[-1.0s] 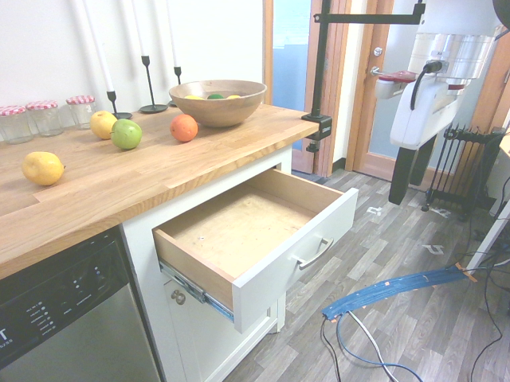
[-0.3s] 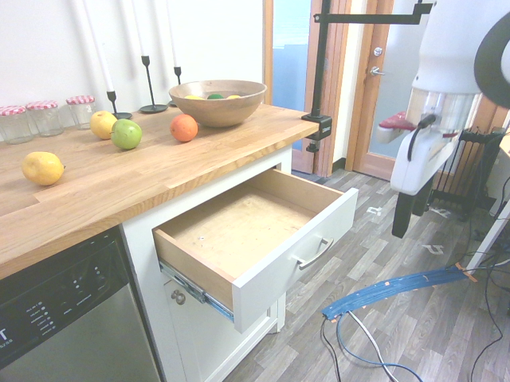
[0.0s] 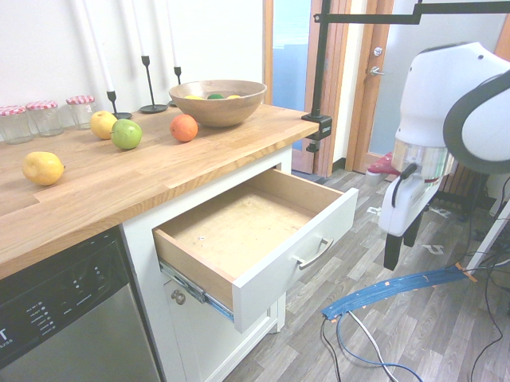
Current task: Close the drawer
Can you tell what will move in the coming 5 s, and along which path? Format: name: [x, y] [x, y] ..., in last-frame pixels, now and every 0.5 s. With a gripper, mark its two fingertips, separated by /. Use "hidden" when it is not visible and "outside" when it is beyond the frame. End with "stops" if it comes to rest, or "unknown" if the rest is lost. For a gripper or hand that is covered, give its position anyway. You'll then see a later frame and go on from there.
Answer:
white-fronted wooden drawer: [257, 240] [257, 240] [257, 240] [257, 240] [257, 240] [252, 238] [236, 230] [220, 222] [206, 216] [198, 211] [194, 209]
robot gripper with black fingers: [389, 268]/[408, 245] [353, 284]/[373, 261] [330, 280]/[349, 262] [334, 277]/[344, 267] [333, 271]/[339, 268] [322, 263]/[327, 262] [298, 252]/[303, 251] [275, 241]/[279, 240] [253, 234]/[257, 232] [246, 222]/[250, 221] [238, 218]/[242, 216]

